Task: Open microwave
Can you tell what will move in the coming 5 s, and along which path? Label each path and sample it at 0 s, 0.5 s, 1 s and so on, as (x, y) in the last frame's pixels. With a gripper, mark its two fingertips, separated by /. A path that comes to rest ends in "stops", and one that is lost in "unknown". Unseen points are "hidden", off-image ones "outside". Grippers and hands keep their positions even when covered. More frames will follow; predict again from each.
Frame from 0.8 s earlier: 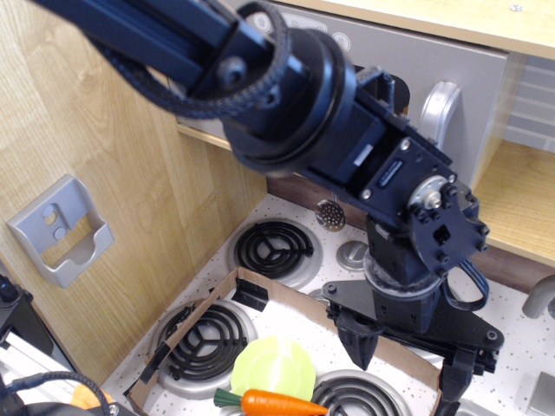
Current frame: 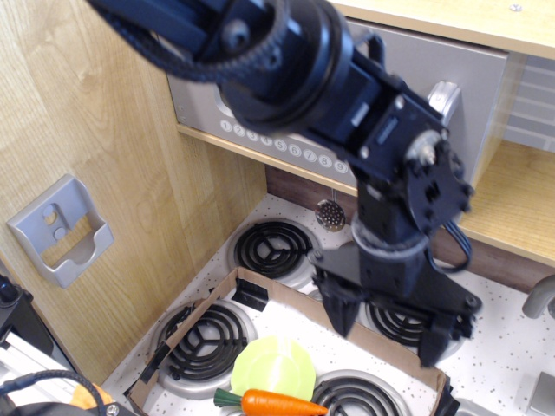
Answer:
gray microwave door: (321, 101) (321, 101) (321, 101) (321, 101) (321, 101) (321, 101) (321, 101) (315, 113) (308, 123) stops
black robot gripper: (343, 336)/(428, 366) (333, 260)/(411, 286) (323, 185)/(395, 207) (349, 157)/(420, 179) (369, 148)/(440, 169) (388, 151)/(449, 168) (399, 154)/(439, 166) (374, 191)/(405, 200) (354, 259)/(428, 272) (398, 280)/(494, 305) (487, 247)/(550, 281)

